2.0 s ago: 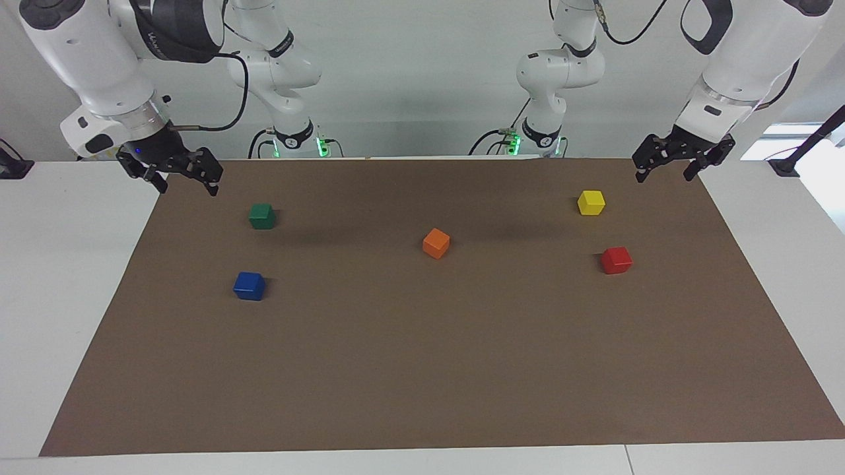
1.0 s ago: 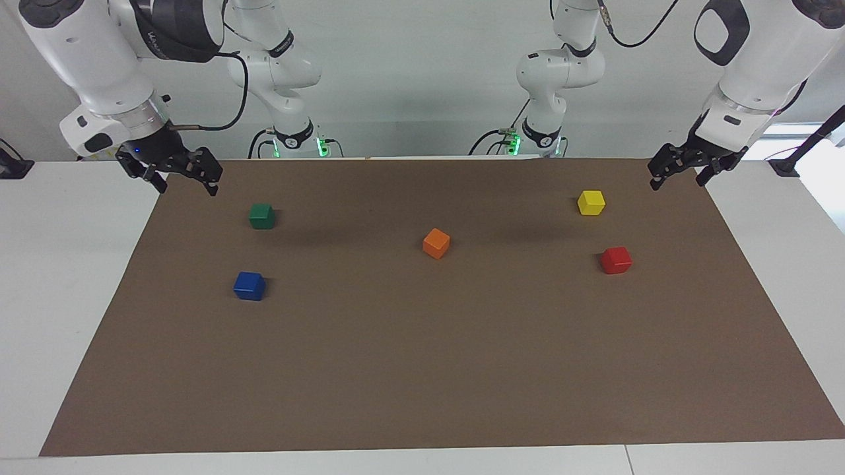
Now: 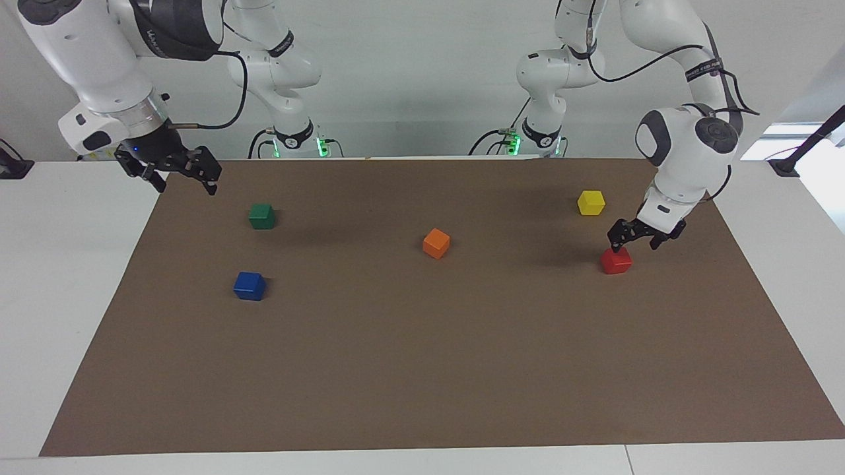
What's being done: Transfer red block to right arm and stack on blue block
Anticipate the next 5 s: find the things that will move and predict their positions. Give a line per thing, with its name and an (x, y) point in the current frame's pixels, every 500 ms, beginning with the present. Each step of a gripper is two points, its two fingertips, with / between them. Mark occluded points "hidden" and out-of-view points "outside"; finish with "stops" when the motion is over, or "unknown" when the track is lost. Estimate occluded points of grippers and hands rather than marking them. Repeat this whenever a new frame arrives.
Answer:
red block: (615, 260) (615, 260) (615, 260) (617, 261) (617, 252) (599, 227) (565, 197) (519, 178) (483, 187) (442, 186) (431, 188)
robot's left gripper: (616, 251)/(651, 248) (607, 257)/(641, 254) (604, 261)/(637, 258) (606, 265)/(629, 262) (606, 262)/(623, 257) (605, 233)/(616, 223) (555, 199)/(559, 184) (524, 190)/(520, 172) (489, 197)/(483, 180) (445, 197)/(438, 179) (433, 200)/(425, 183)
robot's right gripper: (164, 188)/(212, 191) (166, 189)/(213, 191) (171, 195)/(218, 198) (219, 206)/(257, 194) (279, 233)/(295, 201) (323, 230)/(316, 198) (348, 215)/(333, 194) (385, 215)/(372, 197) (393, 209)/(375, 188) (410, 203)/(388, 182) (415, 206)/(395, 185)

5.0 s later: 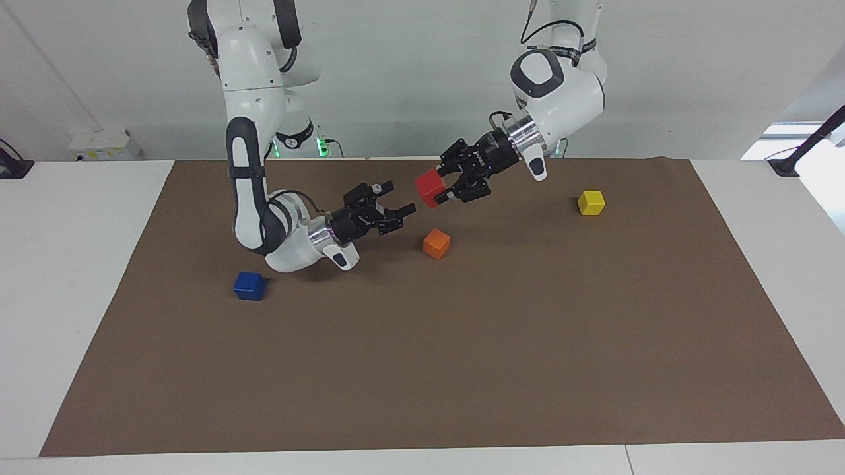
red block: (432, 187) (415, 194) (409, 195) (413, 201) (413, 201) (417, 204) (419, 206) (419, 210) (408, 207) (375, 216) (321, 224)
robot's left gripper: (434, 200)/(426, 182) (420, 205)/(411, 187) (415, 206)/(405, 188) (419, 210)/(410, 193) (420, 211)/(410, 193) (427, 211)/(409, 181) (472, 228)/(451, 196) (507, 230)/(489, 200) (556, 230)/(544, 205) (589, 226)/(594, 211) (608, 208)/(637, 207)
robot's right gripper: (415, 206)/(395, 185) (420, 206)/(401, 185) (423, 206)/(405, 185) (424, 203)/(413, 190) (424, 204)/(414, 191) (429, 208)/(420, 195) (429, 208)/(421, 195) (429, 213)/(423, 200) (419, 214)/(419, 202) (377, 212)/(387, 206) (317, 224)/(336, 225)

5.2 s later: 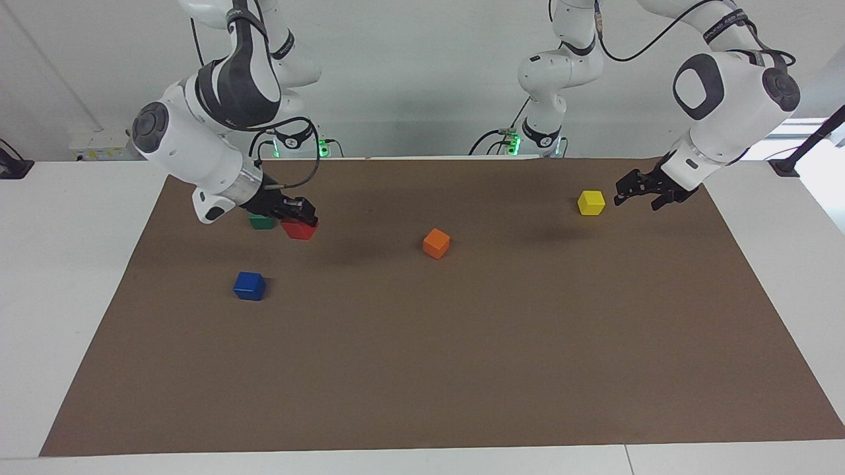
red block: (300, 224) (263, 228) (243, 248) (237, 263) (236, 267) (234, 271) (238, 274) stops
robot's left gripper: (617, 203)/(652, 207) (618, 195)/(657, 202) (638, 181)/(682, 188) (639, 177)/(684, 184) (636, 170)/(680, 177) (643, 168)/(687, 176) (635, 170)/(679, 178) stops
robot's right gripper: (296, 221)/(316, 223) (254, 224)/(274, 224) (238, 246)/(258, 245) (230, 261)/(250, 262) (234, 262)/(254, 265) (229, 267)/(249, 270) (241, 272)/(262, 274) (236, 274)/(257, 276) (236, 274)/(257, 276) (236, 274)/(257, 276) (228, 273)/(262, 277)

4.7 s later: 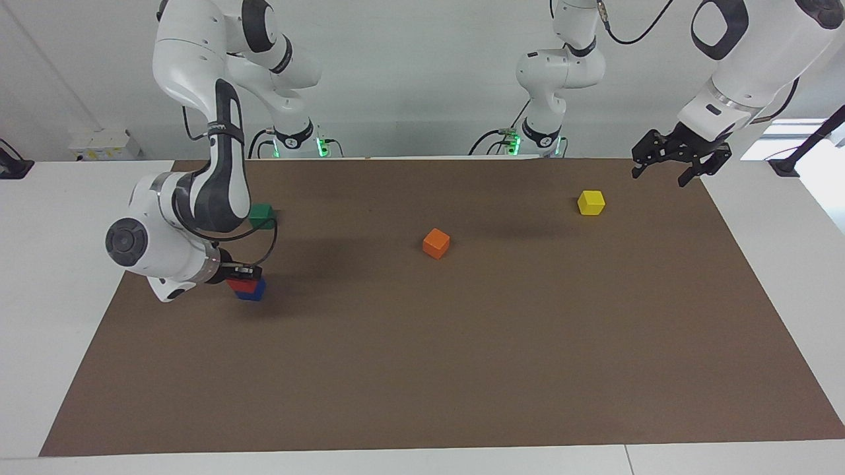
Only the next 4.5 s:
robot's right gripper: (235, 274)/(258, 276) (227, 273)/(262, 277) (220, 270)/(257, 273) (197, 243)/(238, 244) (175, 195)/(222, 195) (158, 186)/(209, 187) (160, 186)/(210, 188) (166, 183)/(215, 184) stops

